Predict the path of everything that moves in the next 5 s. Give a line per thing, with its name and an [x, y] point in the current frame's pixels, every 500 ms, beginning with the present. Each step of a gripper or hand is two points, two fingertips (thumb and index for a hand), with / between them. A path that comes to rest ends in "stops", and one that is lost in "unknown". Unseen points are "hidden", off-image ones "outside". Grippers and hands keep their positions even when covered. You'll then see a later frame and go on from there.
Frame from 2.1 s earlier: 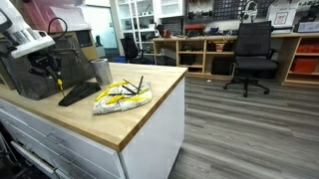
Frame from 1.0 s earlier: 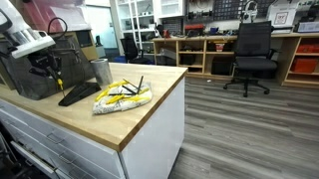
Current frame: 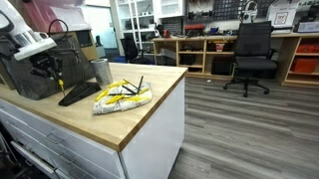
human hand on the left: outside outside outside [105, 56]/[104, 58] [148, 60]/[147, 62] [190, 63]/[189, 65] [231, 67]/[229, 69] outside outside outside outside
gripper: [62, 80]/[59, 81] [62, 80]/[58, 82] [64, 80]/[51, 88] [66, 77]/[48, 86] [69, 73]/[50, 81] [68, 63]/[49, 71] [65, 55]/[44, 61] [60, 39]/[42, 44] [48, 18]/[32, 23] [44, 10]/[28, 17] [46, 13]/[29, 19]

